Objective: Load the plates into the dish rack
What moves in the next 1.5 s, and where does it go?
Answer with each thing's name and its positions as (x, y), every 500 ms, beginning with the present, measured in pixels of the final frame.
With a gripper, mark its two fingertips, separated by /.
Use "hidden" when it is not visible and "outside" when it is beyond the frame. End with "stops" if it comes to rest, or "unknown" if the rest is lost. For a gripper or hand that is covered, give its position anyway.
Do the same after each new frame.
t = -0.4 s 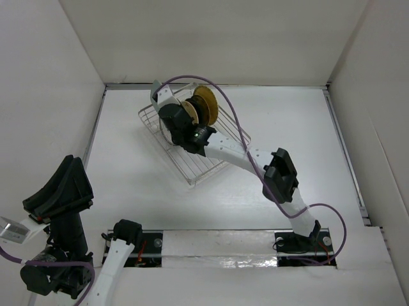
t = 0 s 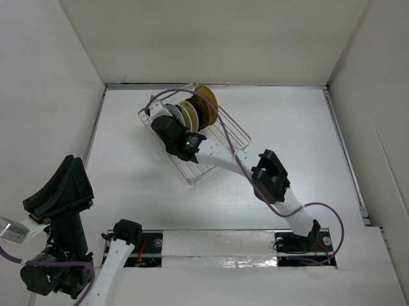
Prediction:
pale green plate: (162, 122) (163, 129) stops
left gripper: (69, 156)/(79, 158) (71, 154)/(82, 157) (101, 145)/(117, 145) (132, 139)/(154, 137)
right gripper: (157, 121)/(166, 117) (151, 127)/(170, 116) (192, 136)/(215, 127) (241, 143)/(263, 140)

